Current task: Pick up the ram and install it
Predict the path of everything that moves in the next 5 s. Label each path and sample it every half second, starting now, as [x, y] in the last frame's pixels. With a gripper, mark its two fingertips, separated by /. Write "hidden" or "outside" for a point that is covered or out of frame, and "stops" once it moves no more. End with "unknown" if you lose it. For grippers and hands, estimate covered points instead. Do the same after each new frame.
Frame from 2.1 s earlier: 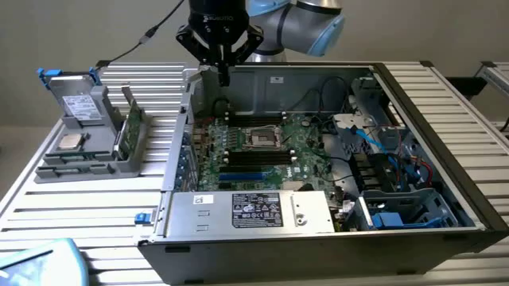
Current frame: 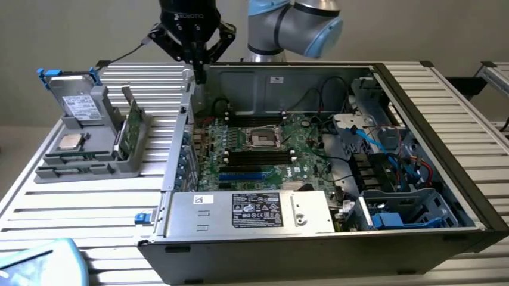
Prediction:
gripper: [203, 80]/[203, 80] [191, 80]/[190, 80] [178, 81]/[177, 81] [164, 82]/[164, 82] [150, 82]/[150, 82] [136, 82]/[136, 82] [122, 82]/[122, 82] [108, 81]/[108, 81] [96, 81]/[96, 81] [84, 81]/[84, 81] [74, 81]/[74, 81]

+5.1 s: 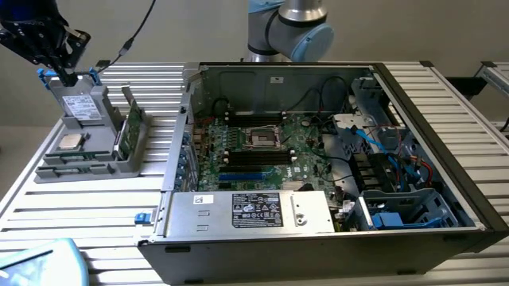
gripper: [72, 81]/[72, 81] [65, 82]/[65, 82] [60, 84]/[59, 84] [54, 86]/[53, 86] [50, 87]/[50, 87] [50, 87]/[50, 87] [50, 87]/[49, 87] [50, 87]/[49, 87] stops

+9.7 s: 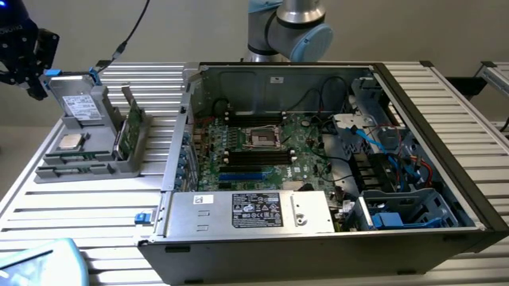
gripper: [39, 95]/[39, 95] [39, 96]/[39, 96] [39, 96]/[39, 97] [39, 97]/[39, 98] [39, 99]/[39, 99] [39, 100]/[39, 100] [40, 101]/[40, 101] [42, 101]/[42, 101] [43, 99]/[41, 103] [45, 98]/[40, 108] [48, 102]/[43, 112]

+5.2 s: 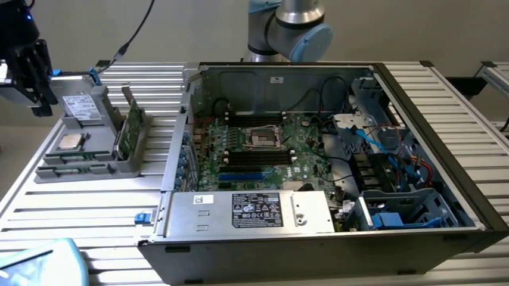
gripper: [49, 103]/[44, 113] [52, 106]/[48, 116] [56, 109]/[51, 120] [59, 113]/[53, 123] [62, 116]/[56, 126] [64, 120]/[58, 130] [67, 123]/[60, 133] [68, 127]/[62, 137] [69, 130]/[63, 140] [71, 133]/[65, 143] [72, 137]/[66, 147]

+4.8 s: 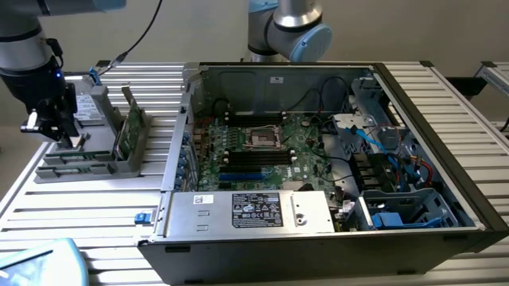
gripper: [71, 136]/[65, 146] [73, 140]/[67, 150] [73, 143]/[67, 153] [73, 146]/[68, 156] [74, 149]/[69, 160] [74, 152]/[69, 162] [74, 155]/[69, 165] [73, 158]/[68, 168] [75, 160]/[71, 170] [78, 161]/[74, 172] [80, 163]/[77, 173]

